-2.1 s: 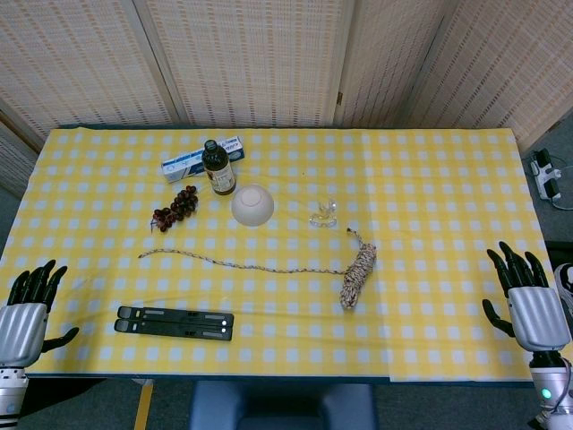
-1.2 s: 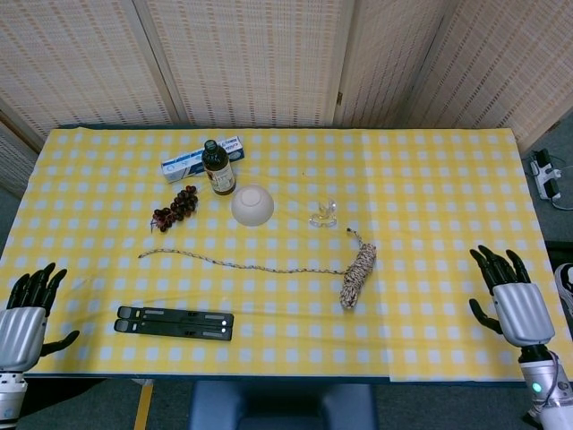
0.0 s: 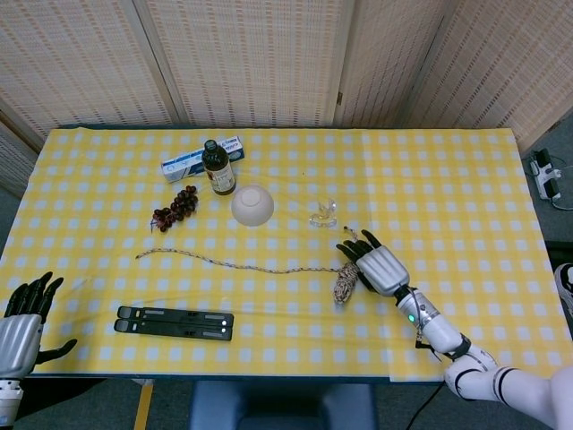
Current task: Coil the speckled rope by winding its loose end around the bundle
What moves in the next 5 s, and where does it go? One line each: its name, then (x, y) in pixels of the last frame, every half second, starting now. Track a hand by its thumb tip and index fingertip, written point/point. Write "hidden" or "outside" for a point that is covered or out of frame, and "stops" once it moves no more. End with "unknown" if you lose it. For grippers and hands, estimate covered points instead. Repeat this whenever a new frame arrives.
speckled rope bundle: (319, 270) (316, 268) (316, 268) (314, 265) (312, 267) (312, 265) (314, 261) stops
left hand: (76, 340)/(63, 278) (76, 340)/(63, 279) (76, 340)/(62, 279) (80, 337)/(68, 274) (105, 318)/(105, 263) (140, 302)/(146, 262) (174, 273)/(179, 251) (180, 259)/(182, 247) (173, 256)/(173, 249) (169, 255)/(169, 250) (168, 255)/(168, 251)
right hand: (359, 273)/(337, 245) (364, 283)/(348, 262) (360, 280)/(344, 259) (355, 278)/(340, 258) (348, 277)/(336, 260) (348, 275)/(336, 258) (349, 271)/(338, 254) stops

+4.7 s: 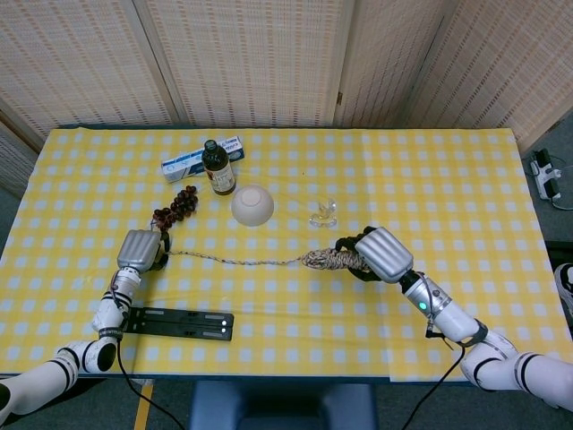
speckled rope bundle: (312, 259) (312, 259) (312, 259) (301, 269) (281, 282) (265, 284) (264, 251) (281, 228) (286, 230) (286, 240) (270, 265)
left hand: (167, 255)/(167, 251) (168, 255)/(168, 251) (168, 254)/(169, 250) (180, 248)/(181, 244) (210, 247)/(212, 243) (242, 260)/(245, 256) (233, 297)/(236, 292) (196, 299)/(199, 294) (179, 284)/(181, 280) (168, 267)/(169, 262) (179, 248)/(180, 244)
right hand: (347, 267)/(338, 250) (349, 268)/(338, 251) (348, 268)/(338, 250) (327, 280)/(317, 262) (297, 295)/(285, 277) (274, 296)/(265, 273) (268, 260)/(267, 237) (286, 233)/(288, 209) (294, 239)/(295, 212) (296, 253)/(294, 224) (282, 281)/(276, 252)

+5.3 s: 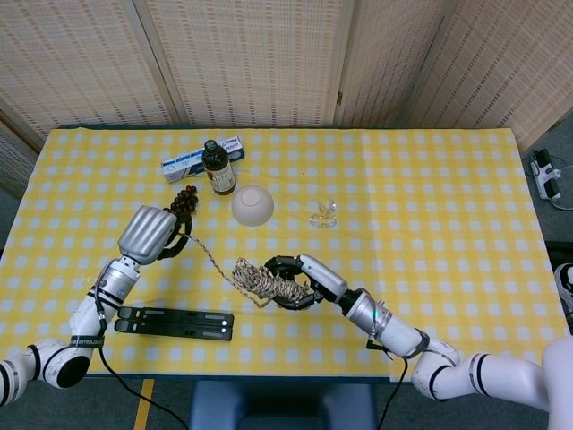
speckled rope bundle: (260, 280) (248, 290) (249, 283) (265, 241) (277, 229) (280, 237) (265, 263) (248, 284) (241, 284) (237, 276) (237, 258)
left hand: (186, 237)/(188, 233) (228, 240)/(231, 236) (254, 261)/(259, 256) (233, 282)/(236, 279) (214, 288)/(216, 284) (200, 270)/(202, 266) (203, 257)/(205, 253) (219, 246)/(222, 242) (228, 246)/(232, 241) (233, 252)/(239, 245) (237, 259)/(243, 250)
right hand: (273, 298)/(265, 270) (252, 305)/(245, 279) (246, 292)/(243, 267) (263, 252)/(266, 230) (275, 240)/(280, 215) (281, 250)/(281, 223) (271, 278)/(265, 249) (256, 299)/(246, 270) (247, 297)/(239, 269) (241, 288)/(236, 260) (240, 276)/(236, 246)

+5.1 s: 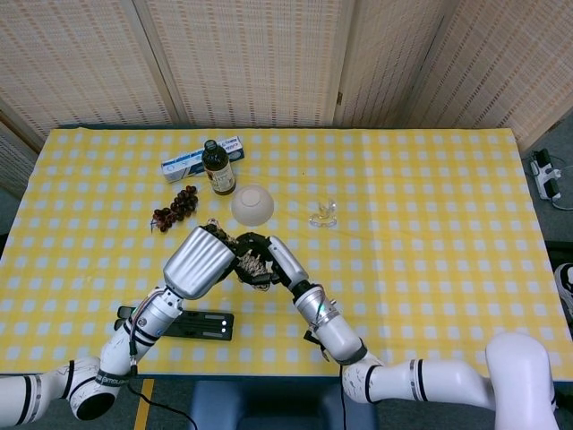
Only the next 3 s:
speckled rope bundle: (237, 254) (239, 243) (246, 237) (250, 233) (264, 225) (287, 223) (304, 228)
left hand: (237, 261)/(244, 251) (236, 263)/(244, 254) (229, 262)/(234, 254) (225, 266)/(235, 249) (213, 271)/(223, 250) (175, 259)/(179, 233) (122, 265)/(121, 225)
right hand: (240, 273)/(236, 243) (242, 265)/(240, 233) (245, 255)/(245, 226) (248, 248)/(251, 221) (263, 240)/(266, 212) (287, 238)/(289, 211) (304, 243)/(306, 214)

